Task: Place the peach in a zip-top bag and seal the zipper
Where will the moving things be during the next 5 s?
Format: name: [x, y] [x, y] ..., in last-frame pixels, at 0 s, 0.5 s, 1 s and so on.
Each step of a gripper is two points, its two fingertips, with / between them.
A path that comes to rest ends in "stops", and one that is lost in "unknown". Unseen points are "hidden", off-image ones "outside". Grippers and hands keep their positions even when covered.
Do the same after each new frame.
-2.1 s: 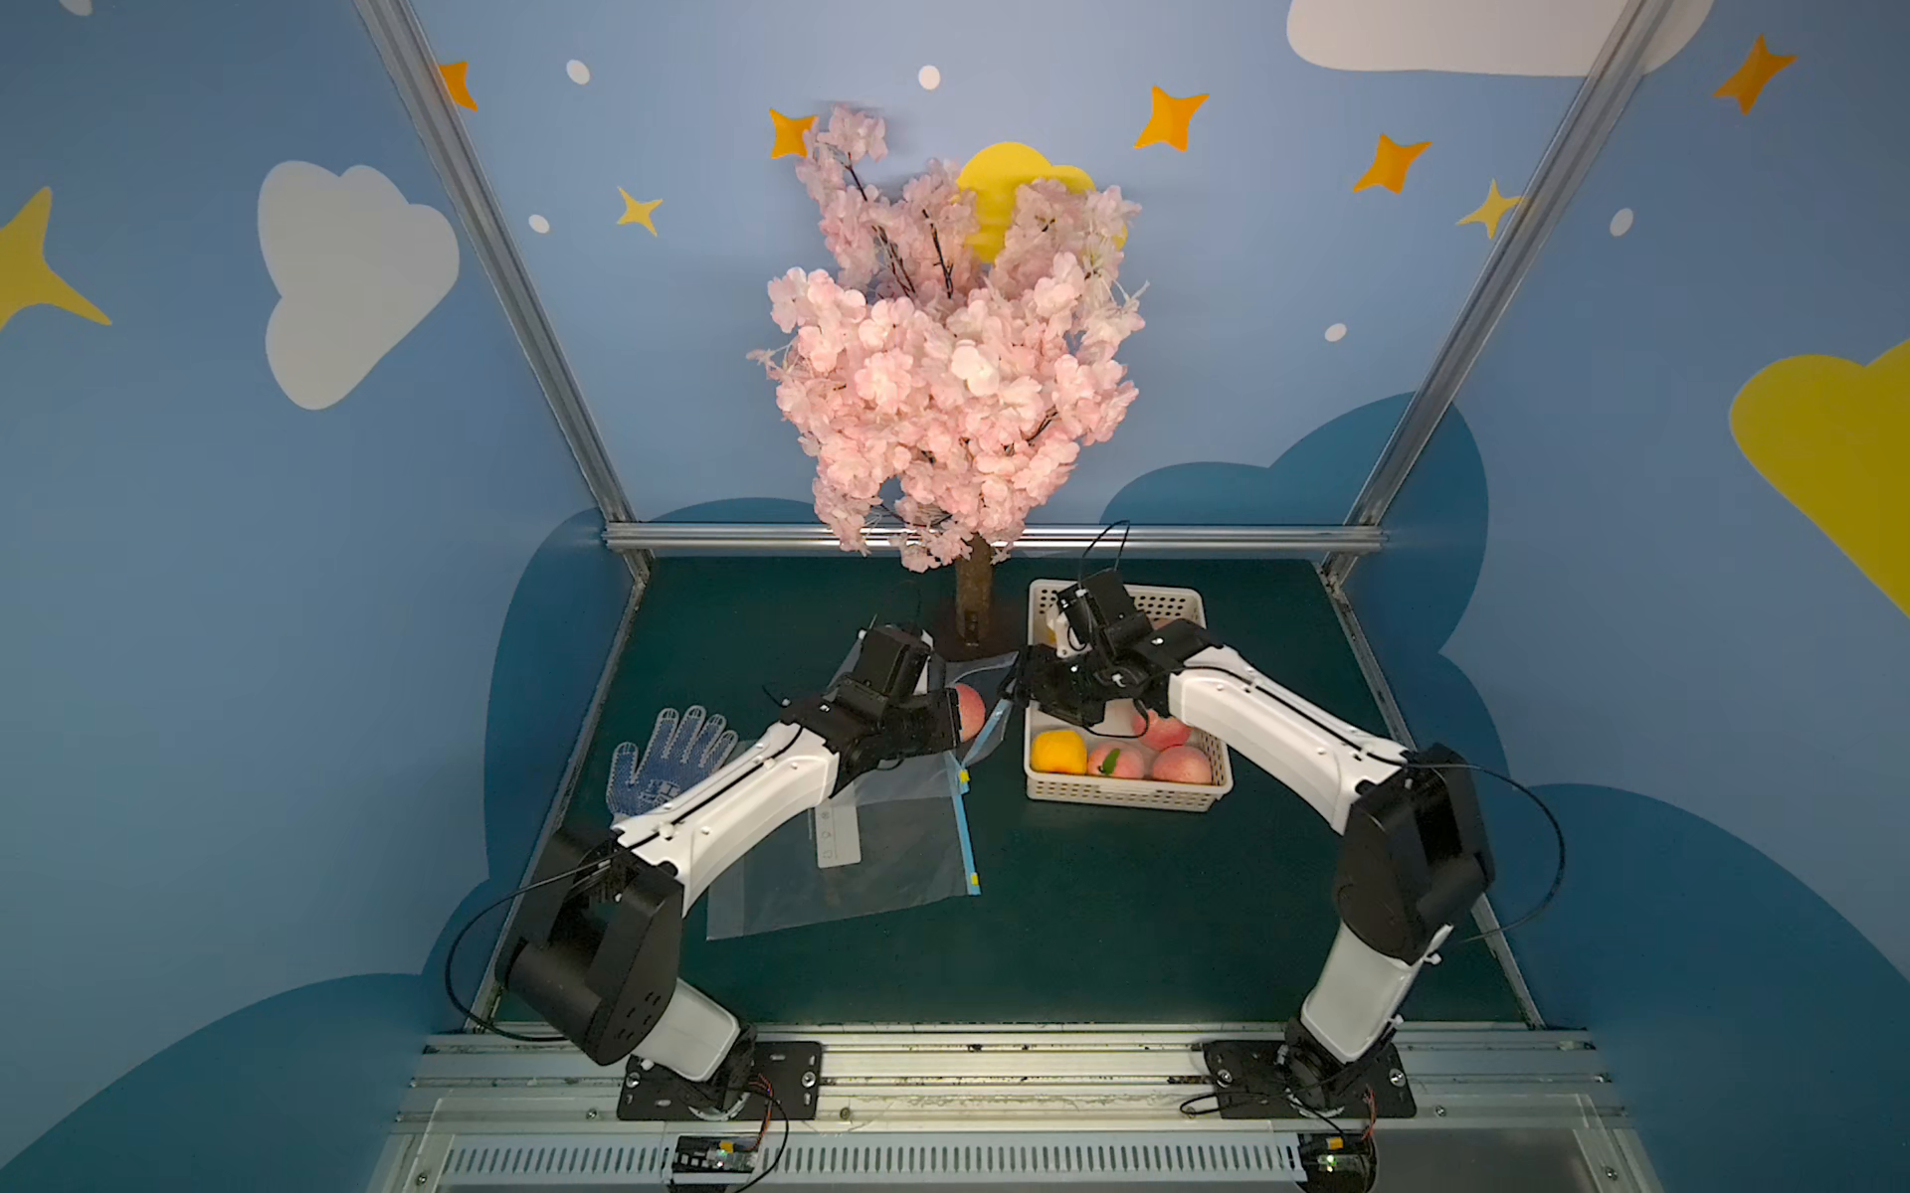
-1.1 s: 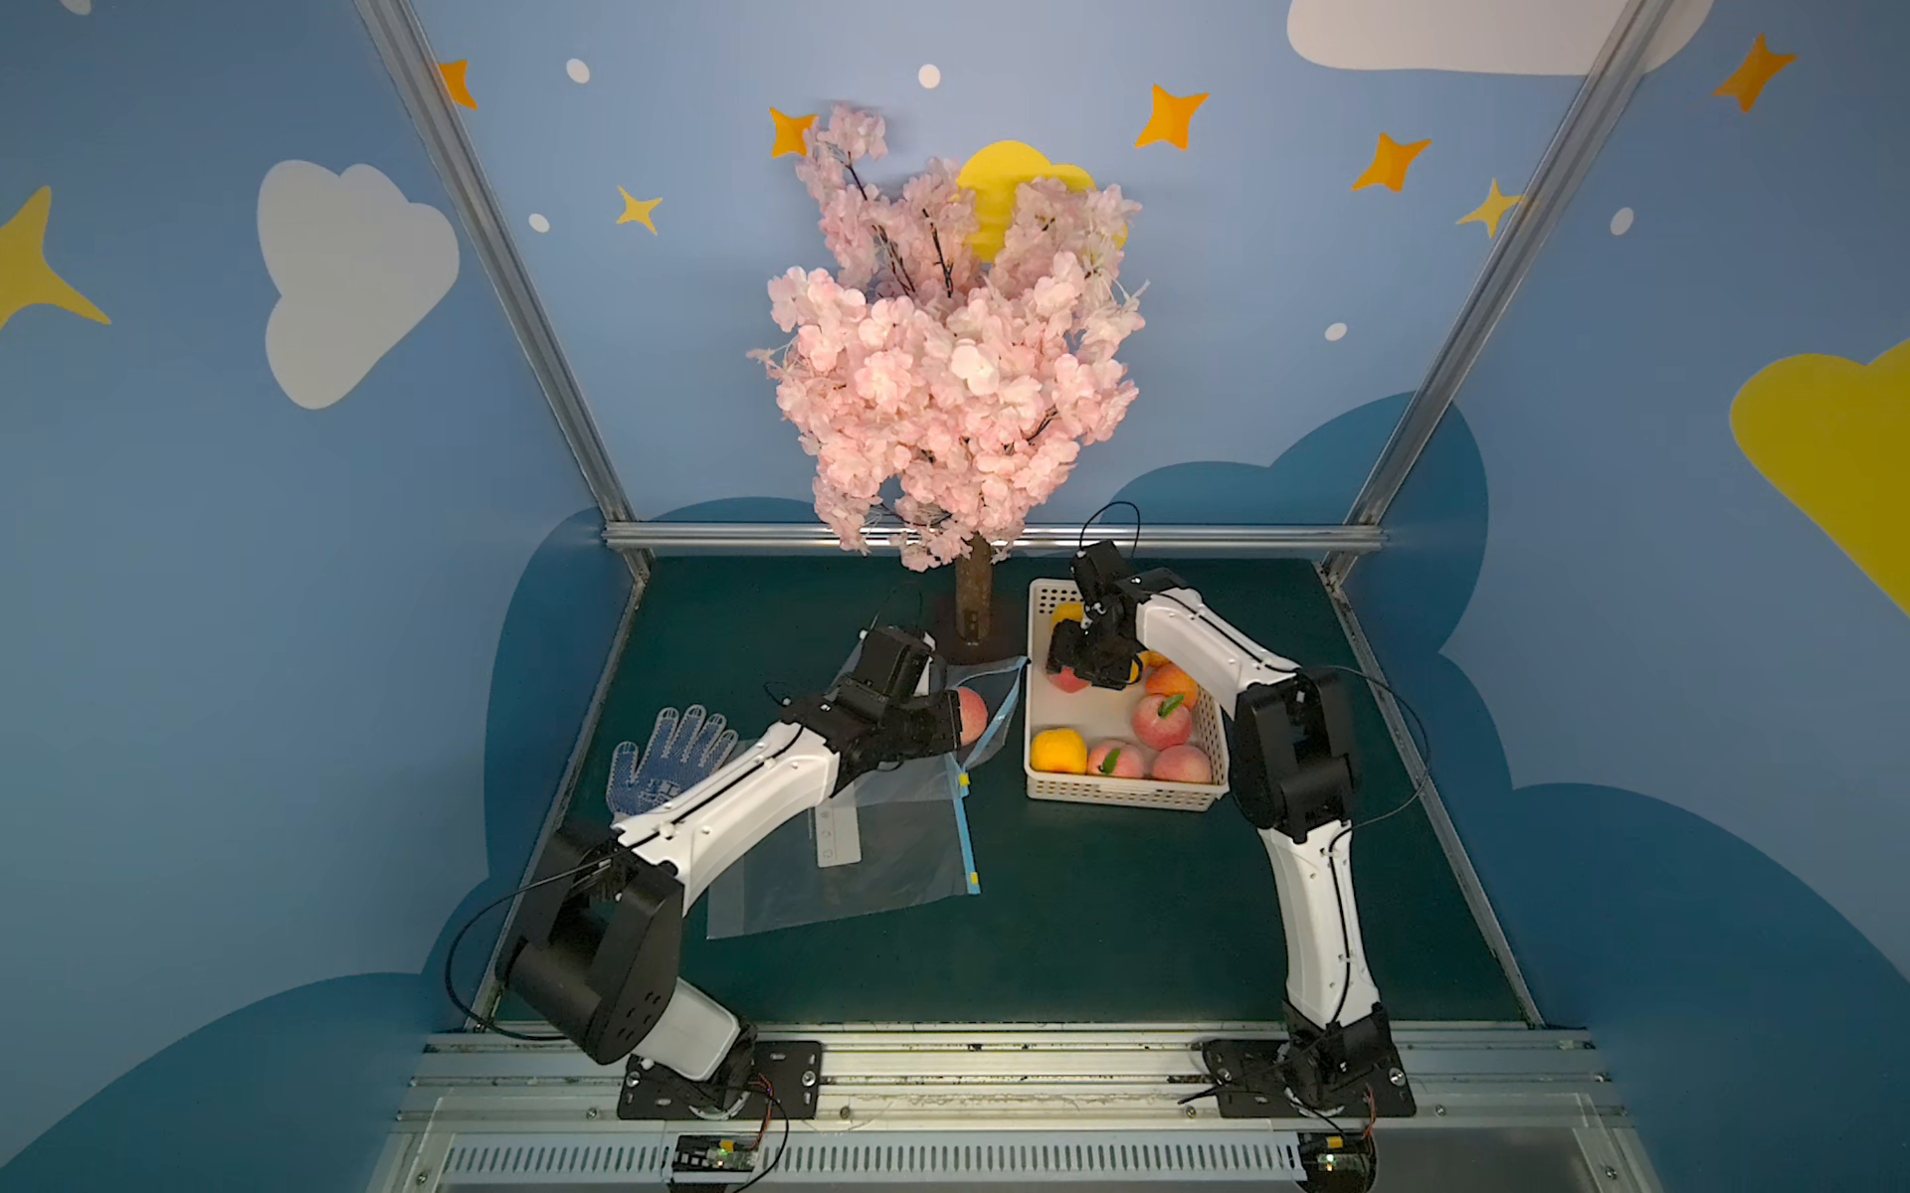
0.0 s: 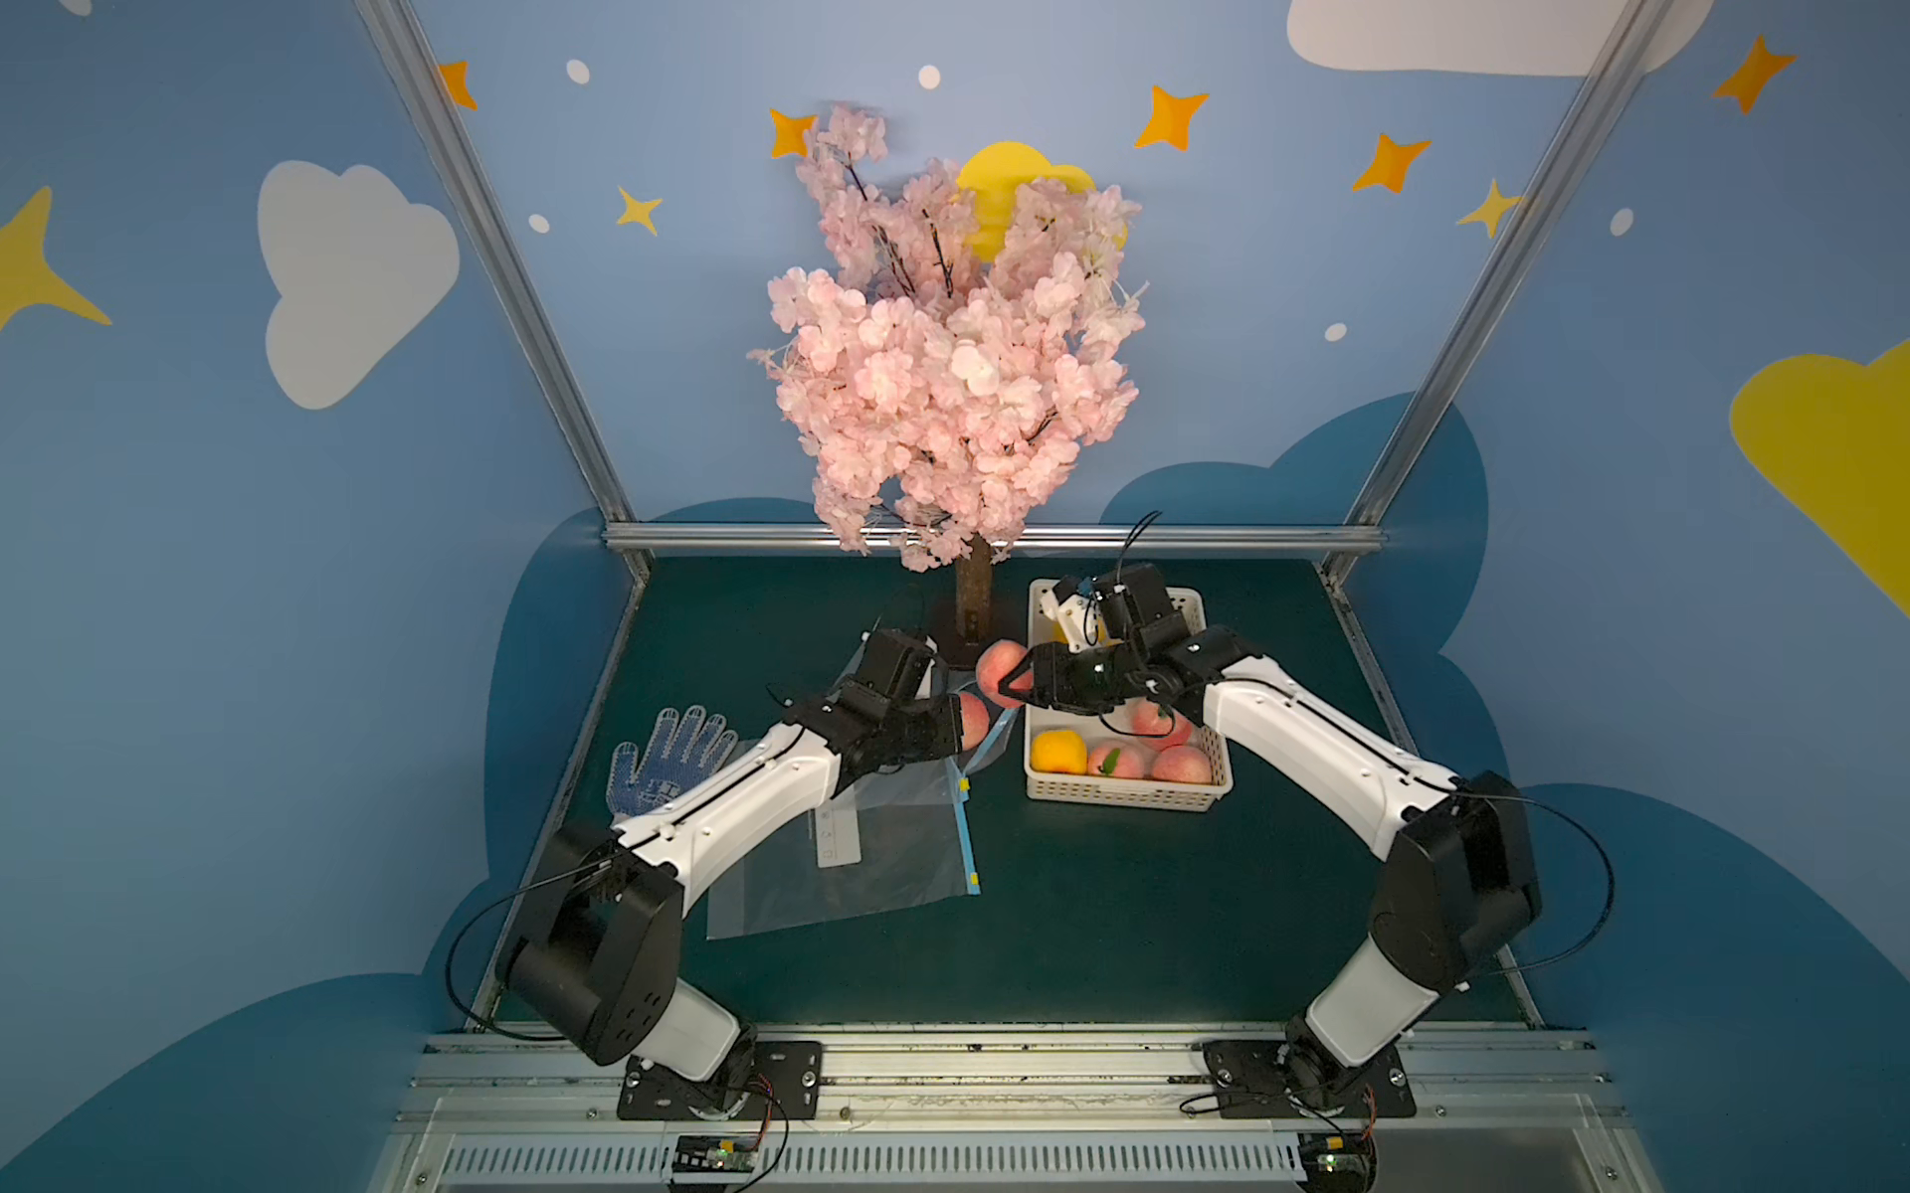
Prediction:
pink peach: [964, 719] [938, 730] [931, 725] hidden hidden hidden hidden [913, 740] [905, 740] [883, 758] [878, 762]
pink peach: [1003, 671] [976, 694] [964, 693] [958, 725] [958, 725] [958, 725] [958, 728] [942, 733] stops
pink peach with leaf: [1161, 719] [1161, 719] [1161, 719] [1161, 719] [1162, 719] [1141, 713] [1027, 686] [982, 702] [971, 701] [960, 706] [964, 716]
left gripper: [961, 746]/[961, 737] [959, 733]/[959, 724] [952, 733]/[952, 724] [943, 740]/[943, 731] [943, 740]/[943, 731] [944, 739]/[944, 730] [946, 737]/[946, 728] [946, 731]/[946, 722] stops
right gripper: [1000, 689]/[1018, 656] [972, 709]/[993, 679] [997, 697]/[1014, 664] [1086, 695]/[1095, 653] [1107, 717]/[1141, 694] [1111, 717]/[1157, 715] [1009, 695]/[1030, 665] [969, 692]/[988, 665] [1016, 695]/[1023, 655] [1006, 677]/[1014, 640] [1040, 672]/[1067, 648]

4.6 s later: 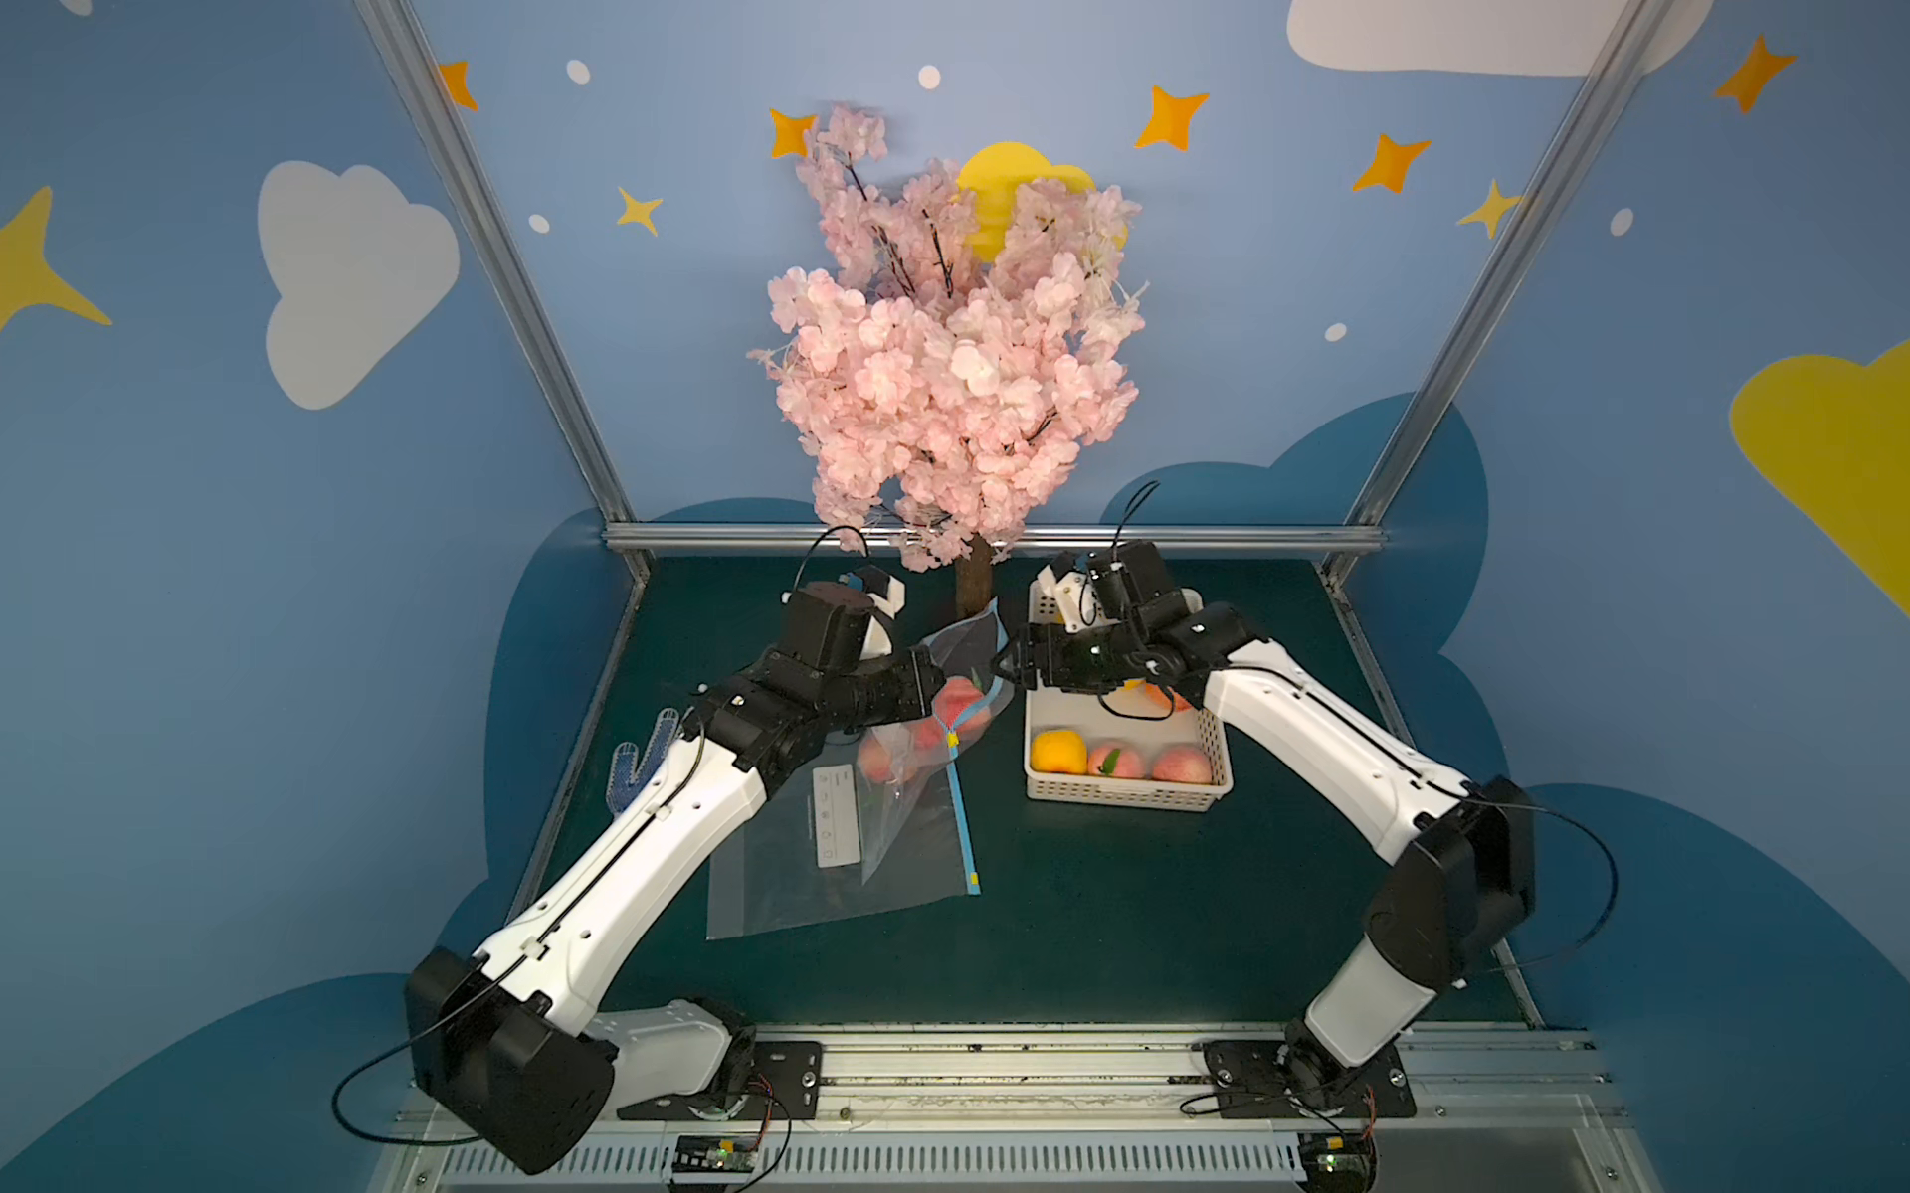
yellow peach: hidden hidden [1119, 665] [1076, 663] [1019, 683] [962, 678] [953, 685] [949, 692] [947, 701] [941, 718] [940, 719]
yellow peach: [1059, 752] [1059, 752] [1059, 752] [1059, 752] [1059, 752] [1059, 752] [1059, 752] [1059, 752] [1062, 752] [1071, 754] [1056, 702]
right gripper: [1003, 674]/[1012, 638] [1046, 671]/[1075, 650] [1089, 668]/[1139, 661] [1056, 670]/[1092, 649] [1007, 691]/[1031, 664] [968, 685]/[986, 652] [1036, 699]/[1042, 653] [1058, 740]/[1064, 698] [1046, 749]/[1059, 714] [1050, 751]/[1084, 735] [1037, 706]/[1065, 683]

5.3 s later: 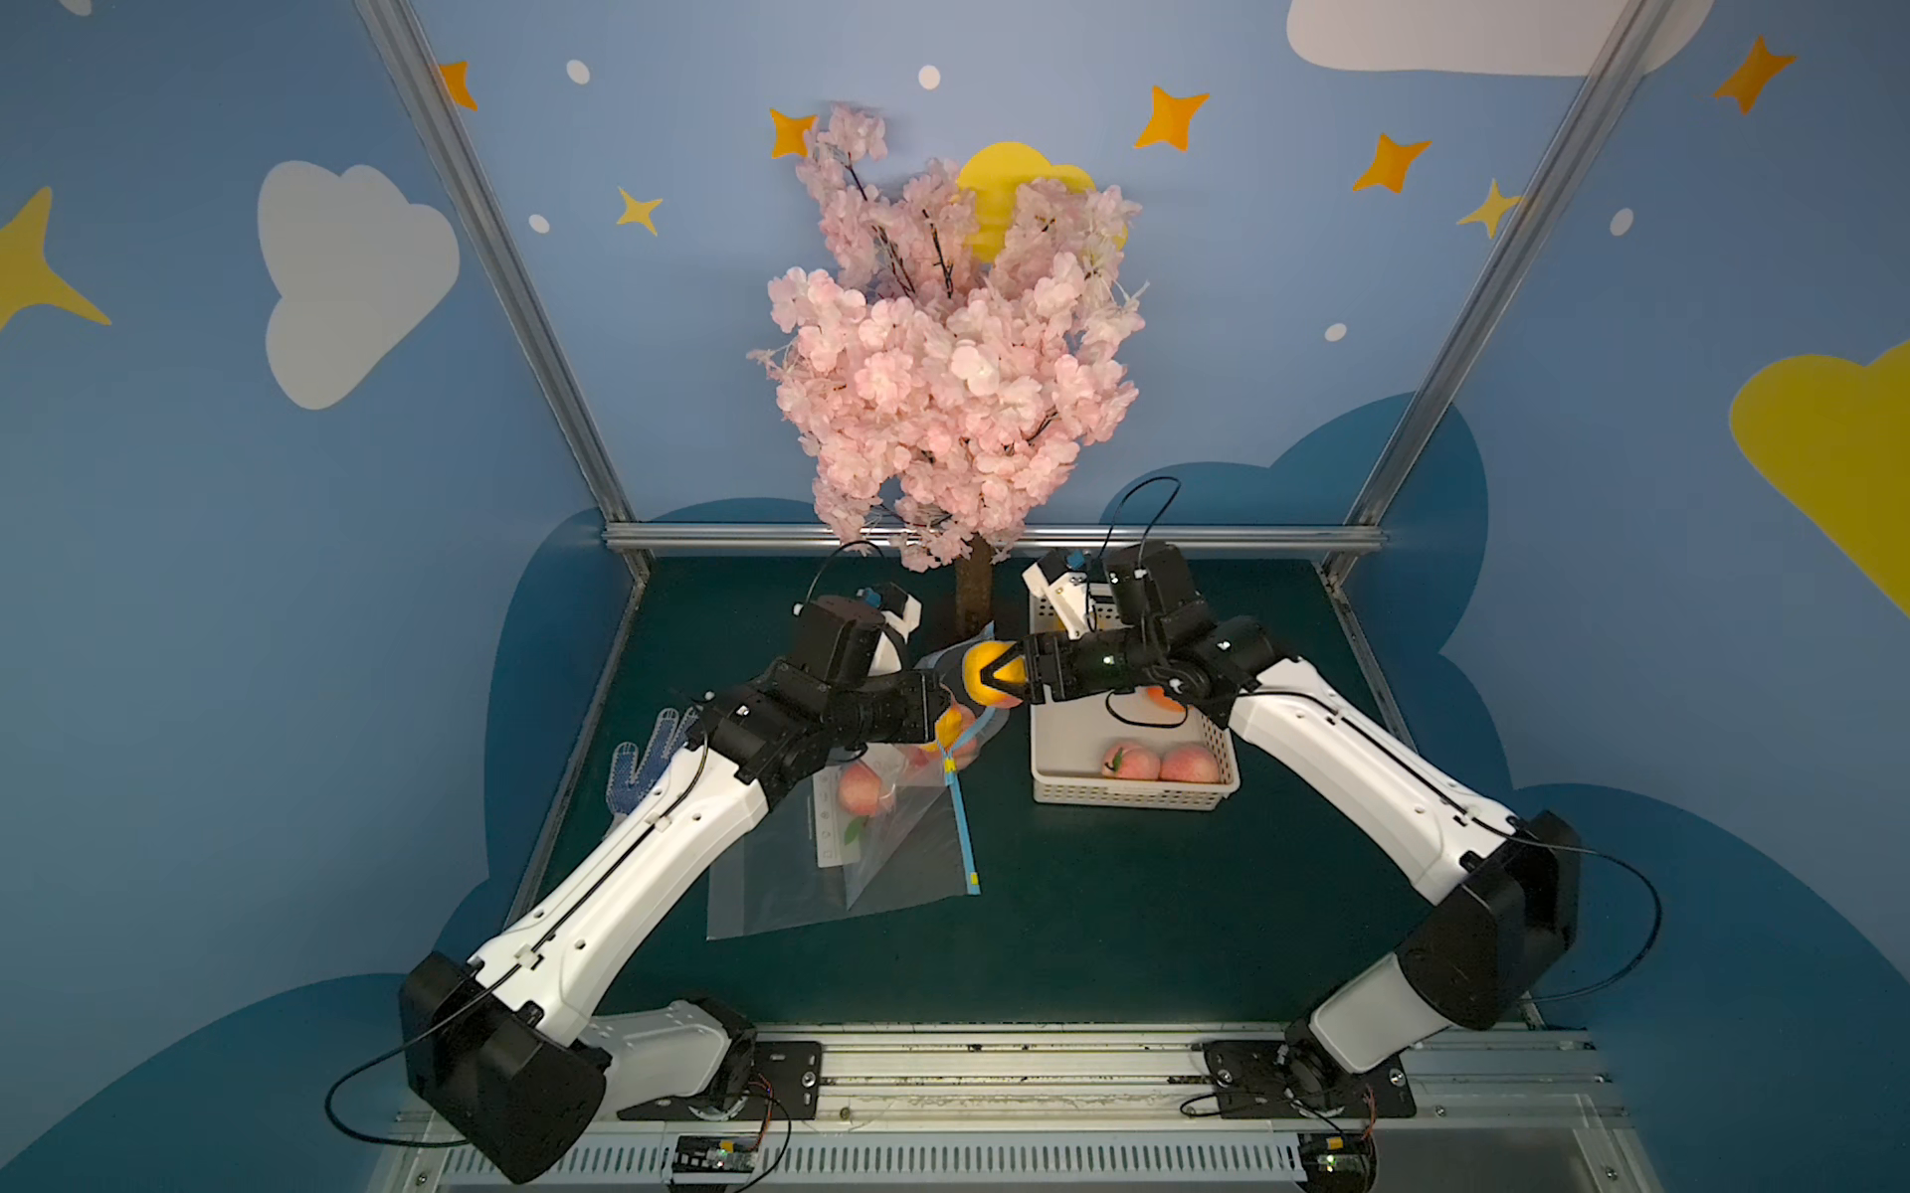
clear zip-top bag: [910, 755] [919, 761] [932, 749] [947, 757] [954, 745] [957, 752] [958, 752] [952, 731] stops
pink peach: [863, 787] [878, 810] [894, 787] [911, 786] [918, 767] stops
pink peach: [919, 752] [926, 758] [938, 753] [958, 772] [960, 765] [961, 744] [963, 768] stops
pink peach with leaf: [952, 737] [957, 737] [971, 734] [982, 775] [987, 765] [990, 787] [991, 793] [985, 772] stops
yellow peach: [994, 674] [965, 674] [969, 669] [997, 719] [1002, 726] [998, 754] [975, 756] [943, 727] stops
left gripper: [940, 728]/[940, 719] [936, 723]/[936, 714] [933, 720]/[933, 711] [914, 741]/[914, 732] [926, 718]/[923, 709] [935, 715]/[932, 706] [944, 742]/[927, 726] [914, 736]/[868, 719] [885, 727]/[859, 716] [856, 719]/[851, 713] [859, 726]/[851, 718]
right gripper: [982, 683]/[1003, 653] [957, 672]/[976, 642] [1006, 629]/[1025, 602] [1051, 668]/[1080, 636] [1055, 705]/[1073, 693] [1042, 734]/[1047, 716] [1036, 732]/[1042, 721] [1042, 685]/[1048, 679] [1045, 678]/[1051, 671] [1047, 671]/[1054, 662] [1052, 661]/[1058, 653]

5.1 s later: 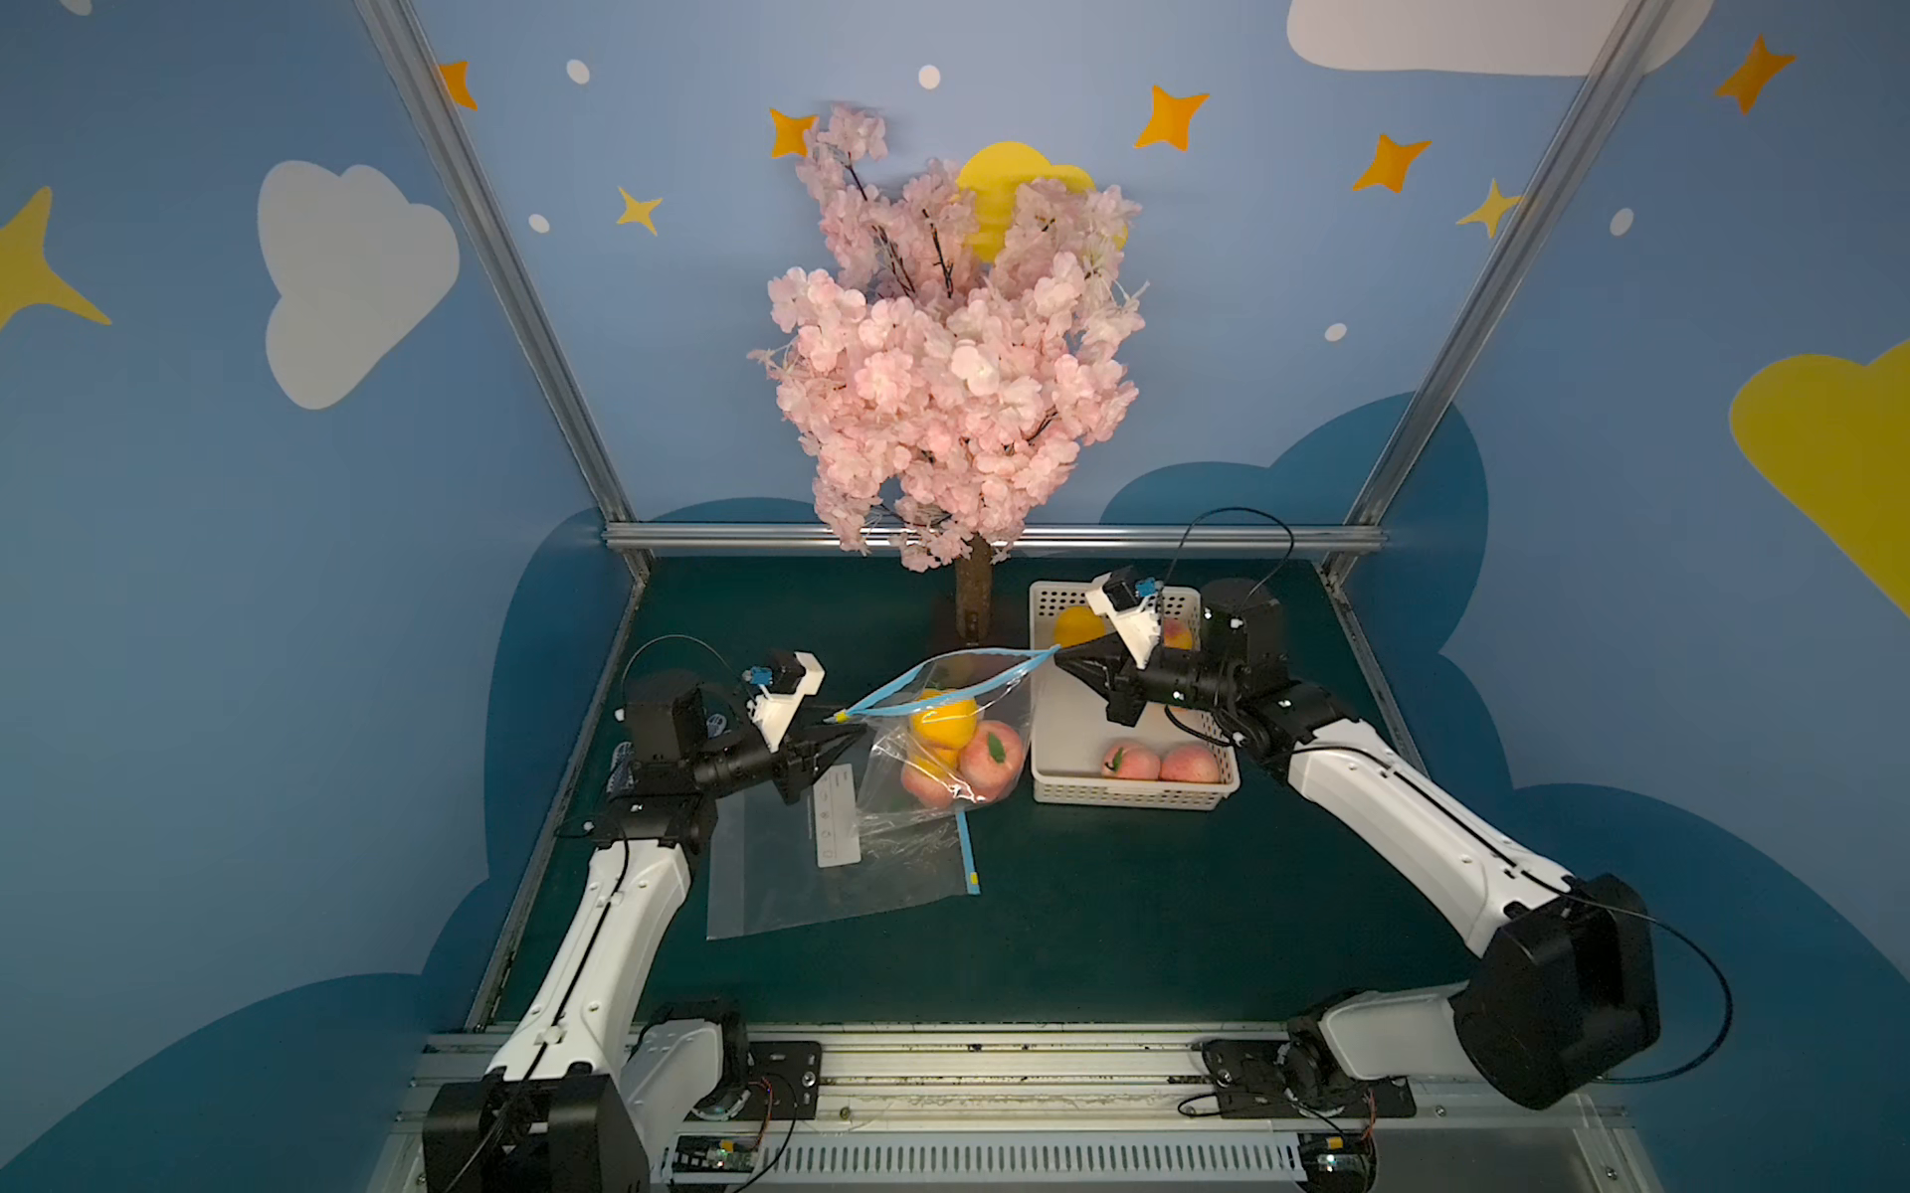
clear zip-top bag: [949, 731] [946, 728] [874, 752] [946, 764] [955, 796] stops
pink peach: [928, 775] [928, 775] [827, 805] [916, 814] [910, 823] stops
pink peach: [961, 764] [958, 761] [883, 799] [976, 823] [958, 853] stops
pink peach with leaf: [991, 761] [991, 755] [913, 767] [997, 790] [985, 838] [991, 808] [985, 817] stops
yellow peach: [937, 740] [934, 746] [851, 767] [934, 775] stops
yellow peach: [943, 719] [943, 716] [880, 716] [958, 737] [976, 769] stops
left gripper: [859, 728]/[851, 719] [856, 728]/[847, 719] [859, 707]/[854, 698] [895, 713]/[889, 704] [910, 743]/[907, 734] [910, 740]/[907, 734] [907, 737]/[904, 731] stops
right gripper: [1054, 659]/[1059, 650] [1056, 656]/[1063, 647] [1045, 683]/[1063, 644] [985, 686]/[994, 620] [952, 755]/[952, 683] [943, 710]/[952, 701] [946, 719]/[955, 710] [941, 721]/[948, 706] [921, 719]/[919, 681] [914, 719]/[919, 703] [923, 719]/[931, 709]

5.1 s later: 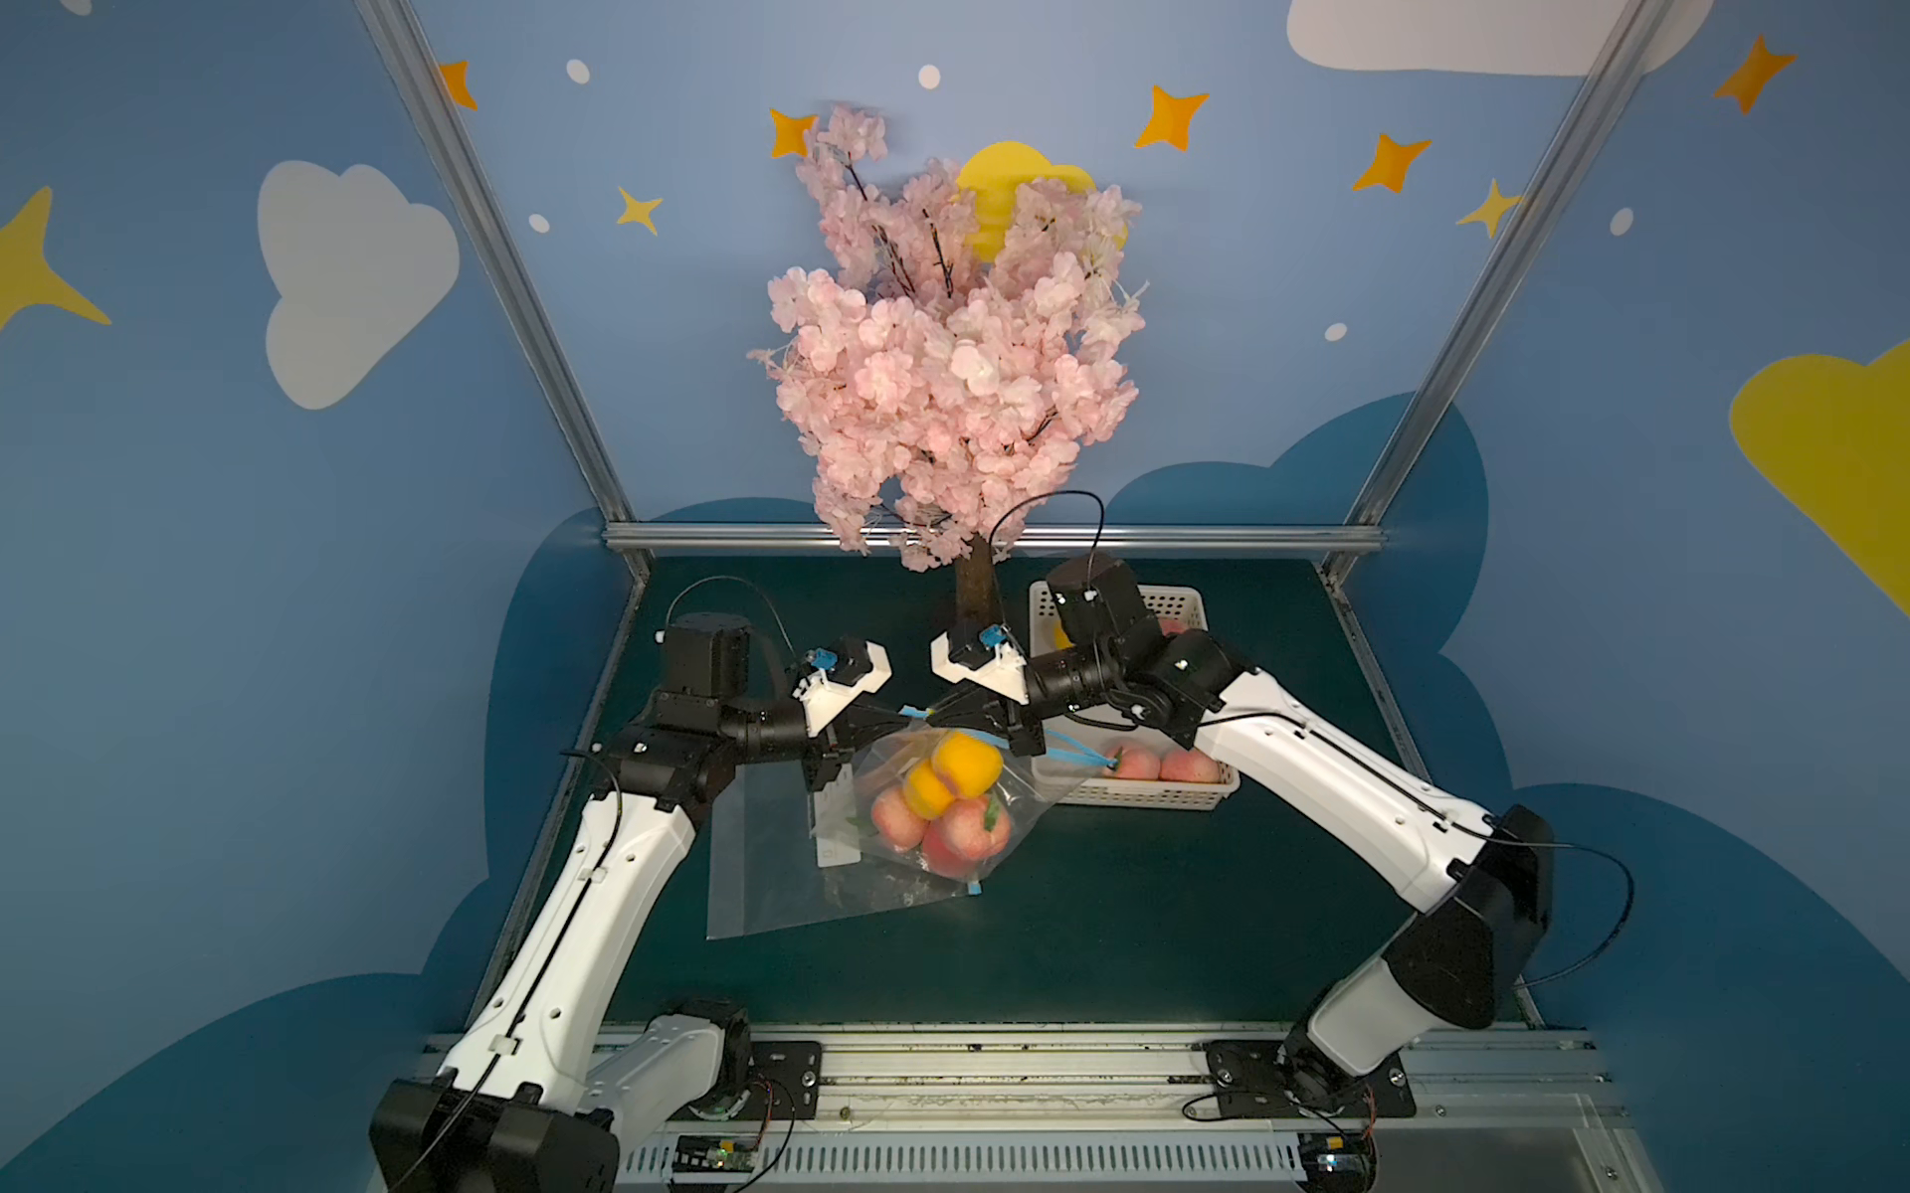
clear zip-top bag: [949, 796] [973, 781] [996, 769] [969, 772] [967, 782] [965, 771] [937, 755] [831, 674] [755, 600] [797, 647] [806, 656]
pink peach: [898, 817] [925, 799] [946, 789] [927, 796] [926, 807] [929, 801] [900, 793] [808, 713] [743, 614] hidden [734, 671]
pink peach: [952, 850] [970, 838] [981, 831] [974, 832] [978, 841] [983, 827] [954, 812] [850, 710] [767, 594] [752, 626] [749, 632]
pink peach with leaf: [979, 829] [1000, 814] [1010, 811] [994, 814] [998, 822] [1002, 803] [976, 784] hidden hidden [800, 623] [800, 623]
yellow peach: [931, 787] [961, 772] [982, 765] [957, 769] [953, 779] [956, 768] [927, 758] hidden hidden [788, 677] [788, 677]
yellow peach: [967, 764] [1000, 749] [1020, 748] [987, 748] [985, 754] [982, 738] [953, 724] hidden hidden [839, 647] [839, 647]
left gripper: [910, 722]/[904, 716] [854, 683]/[836, 668] [876, 695]/[853, 675] [926, 731]/[889, 705] [918, 708]/[898, 697] [911, 699]/[894, 690] [891, 677]/[878, 670] [832, 612]/[822, 603] [789, 580]/[779, 565] [838, 691]/[839, 646] [839, 799]/[845, 750]
right gripper: [925, 719]/[934, 710] [1027, 719]/[1038, 707] [1049, 719]/[1058, 708] [1009, 715]/[1018, 706] [1018, 722]/[1027, 713] [1061, 712]/[1070, 703] [1085, 710]/[1100, 687] [1074, 700]/[1105, 657] [1059, 690]/[1093, 657] [1015, 739]/[1020, 703] [937, 793]/[954, 759]

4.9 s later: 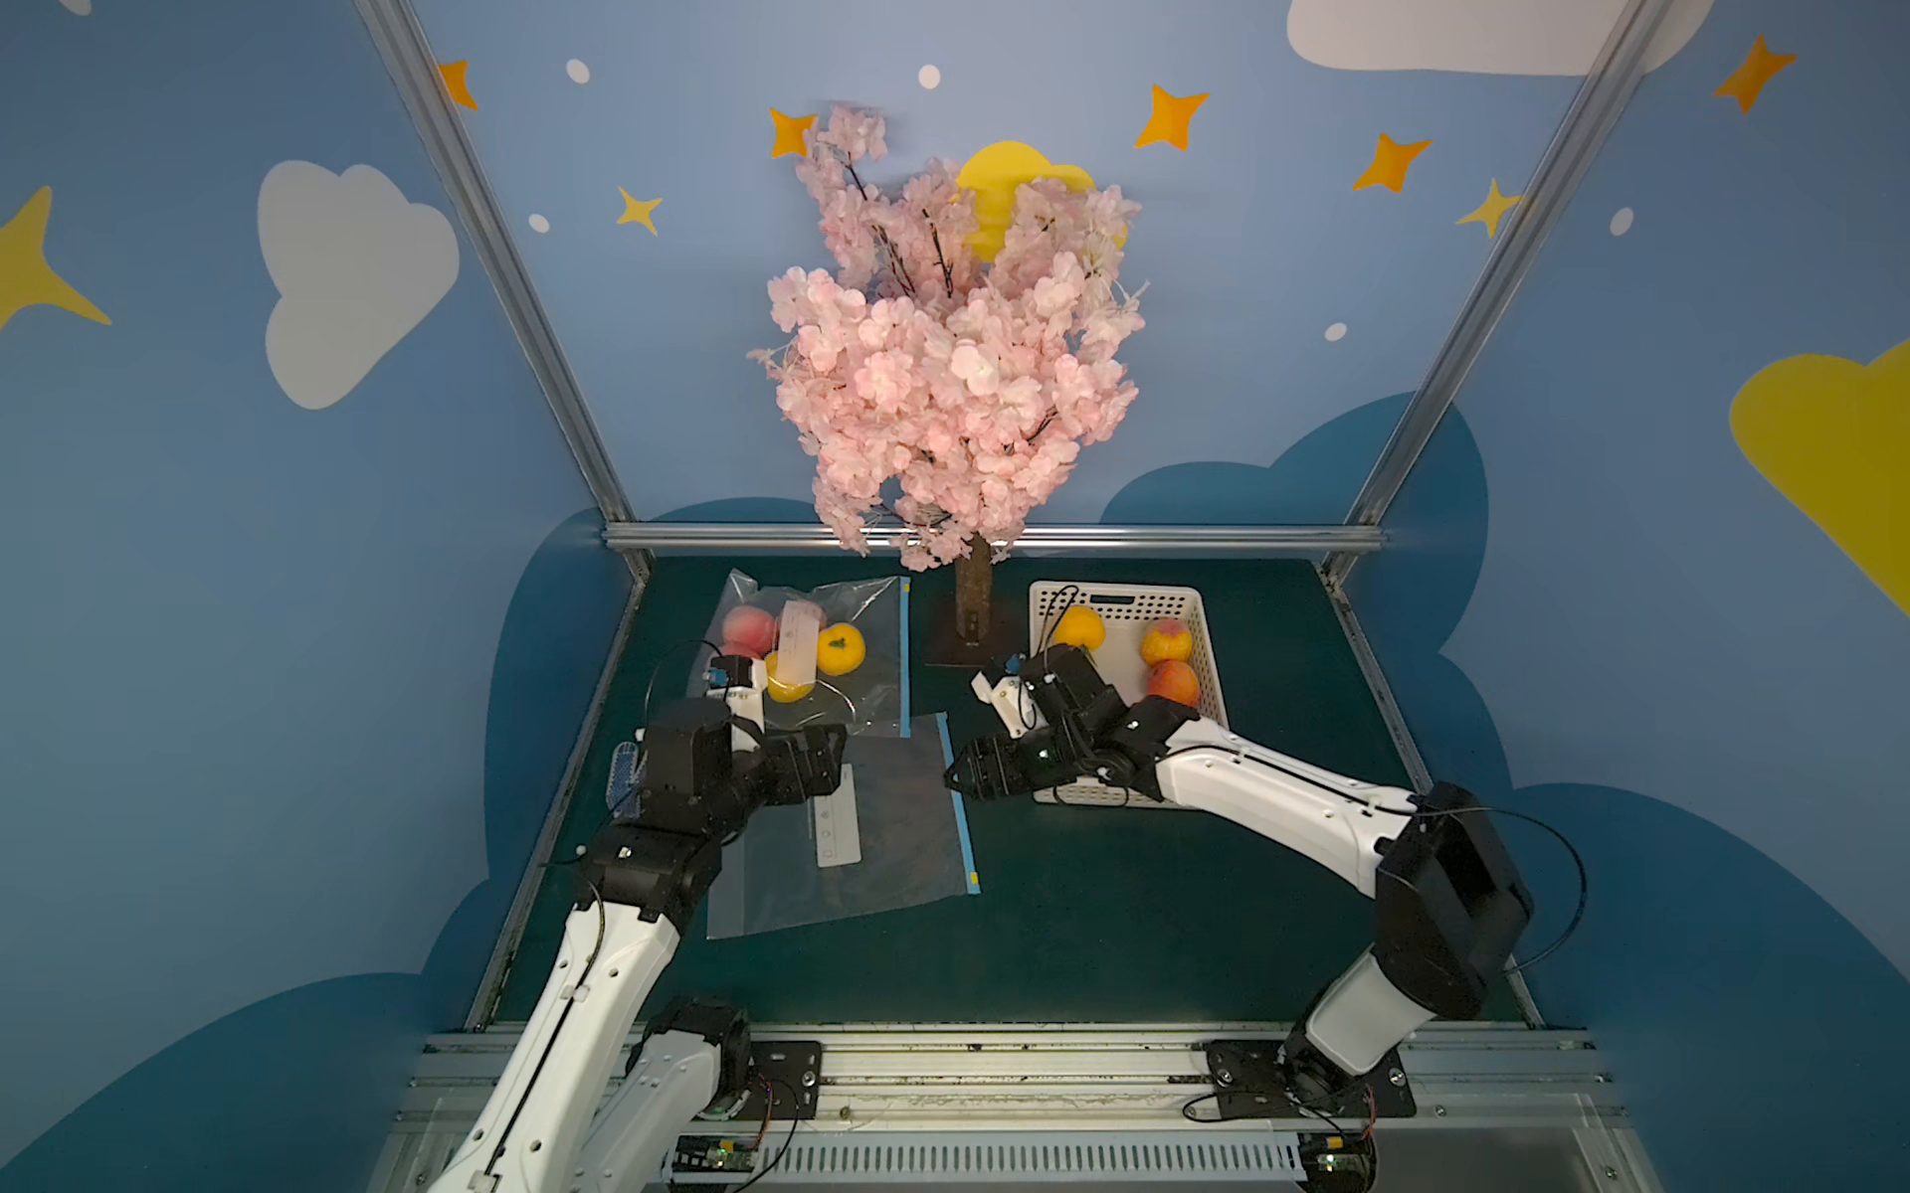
clear zip-top bag: [839, 823] [839, 823] [839, 823] [837, 823] [833, 823] [833, 823] [836, 823] [845, 817] [874, 800] stops
left gripper: [839, 781]/[842, 731] [854, 833]/[859, 794] [880, 859]/[877, 835] [903, 879]/[894, 867] [907, 877]/[898, 865] [907, 877]/[898, 865] [905, 876]/[896, 864] [902, 857]/[893, 844] [921, 787]/[912, 767] stops
right gripper: [946, 781]/[964, 749] [933, 822]/[946, 787] [942, 851]/[951, 817] [941, 869]/[950, 837] [921, 836]/[935, 811] [917, 805]/[929, 787] [924, 811]/[934, 793] [949, 848]/[946, 827] [976, 867]/[961, 831] stops

